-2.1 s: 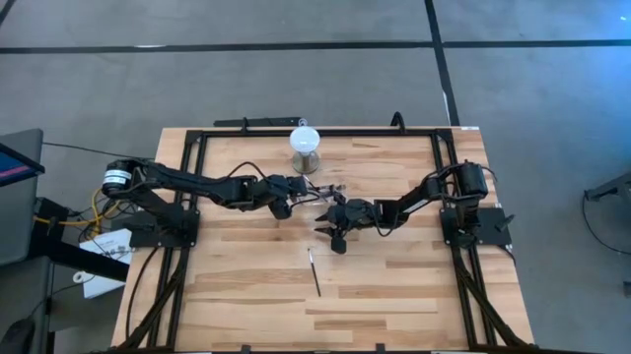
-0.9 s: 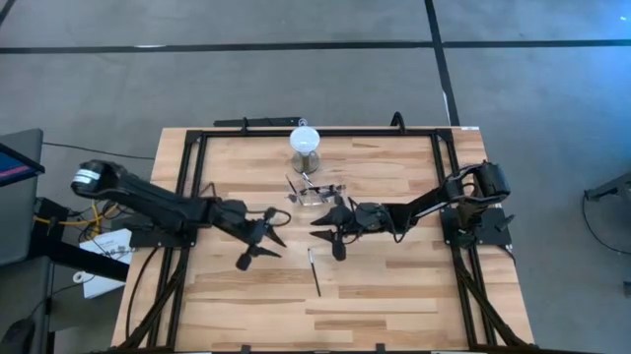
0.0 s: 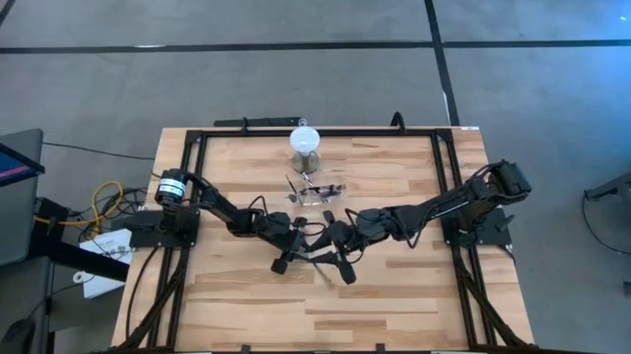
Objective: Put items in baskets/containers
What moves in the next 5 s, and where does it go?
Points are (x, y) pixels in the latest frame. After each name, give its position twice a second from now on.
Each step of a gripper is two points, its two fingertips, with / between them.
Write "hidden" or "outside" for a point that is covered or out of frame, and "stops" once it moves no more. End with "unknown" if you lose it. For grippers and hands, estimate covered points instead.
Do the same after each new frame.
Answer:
thin black makeup brush: (317, 267) (323, 260) (322, 258) (320, 256) (319, 255) (329, 228) (336, 199) (334, 181) (332, 177) (330, 176) (327, 175)
robot's left gripper: (312, 254)/(308, 261) (309, 257)/(308, 258) (302, 253)/(302, 253) (300, 251)/(300, 252) (300, 251)/(300, 251) (299, 226)/(299, 230) (272, 187)/(272, 190) (274, 184)/(275, 187) (280, 189)/(280, 192) (280, 190)/(281, 192) (253, 176)/(254, 178)
robot's right gripper: (308, 261)/(306, 253) (308, 260)/(306, 252) (316, 261)/(315, 253) (303, 256)/(303, 249) (302, 252)/(302, 251) (308, 233)/(309, 233) (327, 189)/(327, 189) (325, 171)/(326, 171) (321, 167)/(322, 165) (321, 167)/(322, 163) (363, 170)/(364, 167)

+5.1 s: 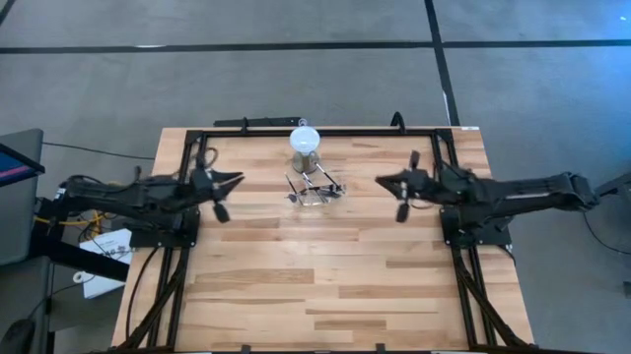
robot's left gripper: (245, 174)/(246, 177) (228, 179)/(228, 179) (233, 188)/(233, 188) (241, 203)/(241, 203) stops
robot's right gripper: (373, 178)/(374, 177) (393, 188)/(393, 188) (403, 195)/(403, 195) (401, 198)/(401, 198) (395, 204)/(395, 204) stops

